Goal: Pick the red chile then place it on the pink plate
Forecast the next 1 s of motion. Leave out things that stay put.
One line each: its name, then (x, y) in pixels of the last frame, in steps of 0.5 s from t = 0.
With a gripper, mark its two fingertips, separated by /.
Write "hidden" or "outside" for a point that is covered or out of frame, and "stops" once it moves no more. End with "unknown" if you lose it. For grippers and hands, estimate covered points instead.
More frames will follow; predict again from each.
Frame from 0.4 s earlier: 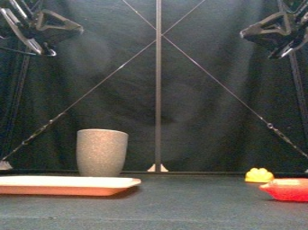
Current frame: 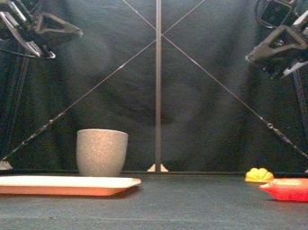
right gripper: (246, 58)/(248, 60) (257, 139)/(250, 136) (297, 184)/(276, 184)

